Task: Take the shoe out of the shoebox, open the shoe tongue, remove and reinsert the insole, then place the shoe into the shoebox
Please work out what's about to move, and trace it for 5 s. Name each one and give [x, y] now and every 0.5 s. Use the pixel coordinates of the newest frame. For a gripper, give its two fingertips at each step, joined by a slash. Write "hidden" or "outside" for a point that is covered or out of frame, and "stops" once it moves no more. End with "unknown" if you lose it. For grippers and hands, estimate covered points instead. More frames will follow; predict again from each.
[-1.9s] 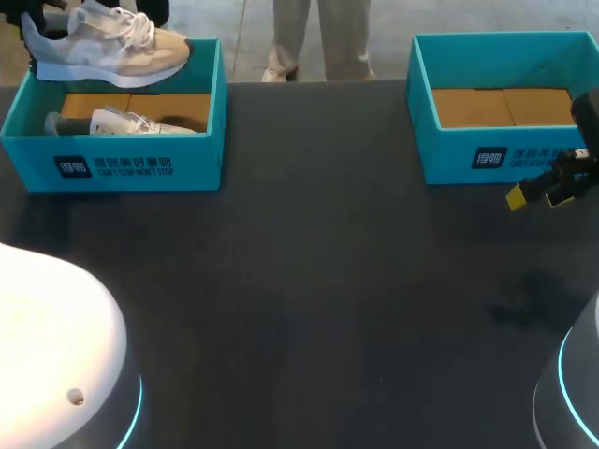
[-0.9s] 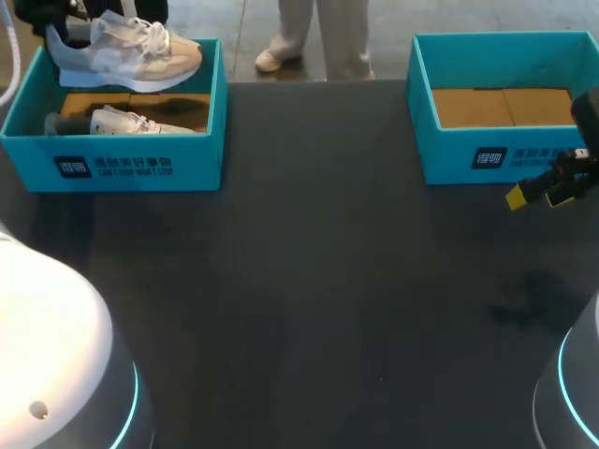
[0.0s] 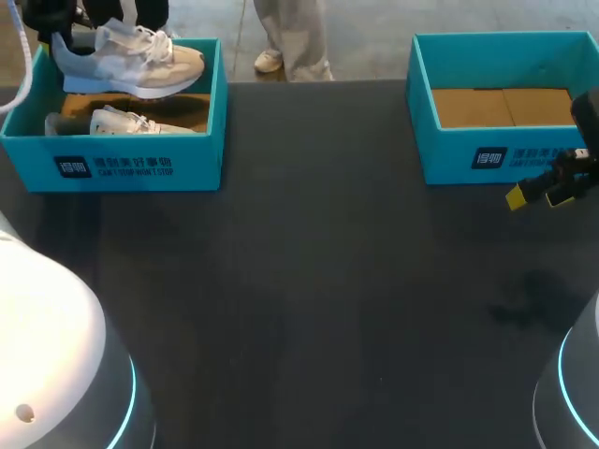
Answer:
beige and grey sneaker: [129, 64] [136, 72] [140, 87] [142, 91] stops
robot's left gripper: [58, 55]/[51, 53] [67, 65]/[60, 63] [78, 80]/[71, 78] [82, 88]/[76, 86] [86, 89]/[68, 84] [88, 80]/[50, 73] [74, 72]/[35, 69] [72, 71]/[33, 67] [73, 79]/[35, 76] [71, 100]/[41, 96] [60, 116]/[36, 112]

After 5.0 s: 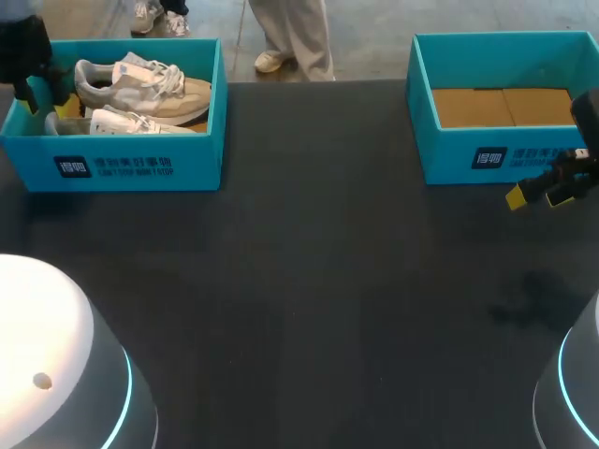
white sneaker with black N logo: [122, 139] [122, 139] [122, 139] [122, 139] [120, 131] [118, 121] [116, 111] [106, 88] [99, 71] [107, 70] [128, 80]
robot's left gripper: [60, 116]/[36, 112] [63, 121]/[38, 118] [63, 129]/[41, 127] [67, 134]/[46, 132] [62, 140]/[50, 138] [60, 138]/[55, 137] [50, 123]/[46, 122] [39, 92]/[35, 91] [29, 76]/[25, 74] [35, 80]/[31, 78] [53, 89]/[48, 87]

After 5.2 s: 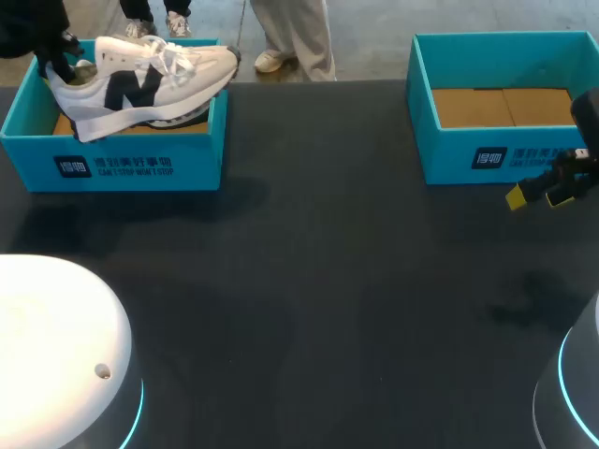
white sneaker with black N logo: [139, 87] [175, 108] [216, 146] [243, 182] [265, 211] [278, 239] [288, 263] [293, 273] stops
robot's left gripper: [65, 95]/[61, 93] [96, 117]/[91, 115] [129, 147]/[125, 145] [154, 183]/[149, 180] [177, 208]/[171, 205] [193, 231]/[188, 228] [205, 253]/[201, 250] [212, 261]/[207, 258] [234, 270]/[201, 249] [222, 232]/[173, 223] [198, 217]/[151, 219]

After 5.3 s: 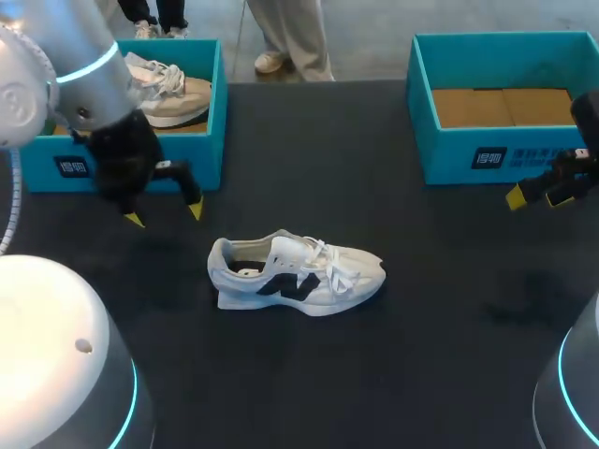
robot's left gripper: [195, 215]/[147, 222] [176, 199]/[133, 227] [165, 196]/[132, 237] [157, 199]/[132, 244] [151, 212]/[131, 258] [150, 213]/[131, 259] [151, 219]/[137, 261] [170, 237]/[159, 276] [195, 242]/[187, 280] [208, 248]/[201, 285] [211, 253]/[206, 292]

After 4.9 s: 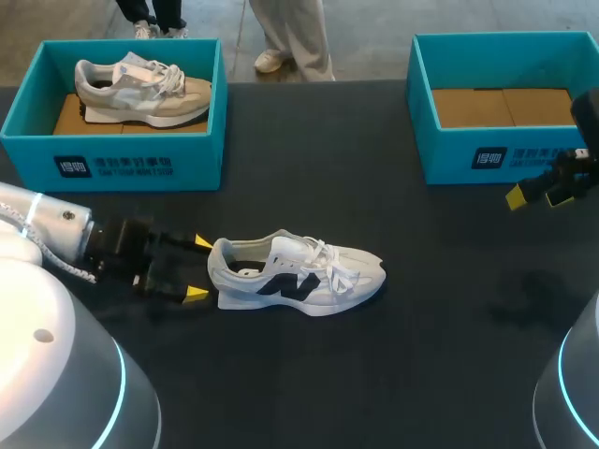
robot's left gripper: [211, 253]/[206, 292] [210, 253]/[205, 292] [213, 256]/[209, 295] [229, 258]/[227, 297] [236, 261]/[233, 295] stops
robot's right gripper: [511, 205]/[546, 202] [511, 205]/[546, 202] [511, 205]/[546, 202] [511, 205]/[546, 202] [511, 205]/[546, 202] [511, 205]/[546, 202] [511, 205]/[546, 202] [495, 195]/[537, 196] [433, 190]/[484, 195] [383, 190]/[432, 189] [380, 188]/[428, 189]

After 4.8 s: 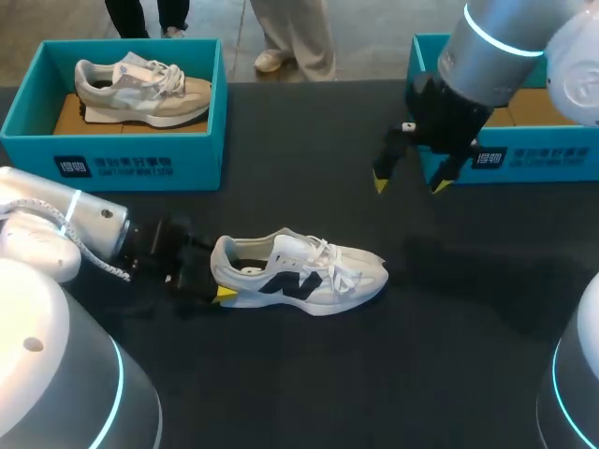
robot's right gripper: [380, 189]/[429, 189] [380, 188]/[428, 188] [350, 210]/[403, 220] [318, 226]/[371, 241] [293, 239]/[345, 252] [262, 248]/[314, 256] [252, 254]/[304, 257] [279, 261]/[323, 256] [298, 260]/[321, 255] [307, 253]/[308, 253] [322, 243]/[322, 243]

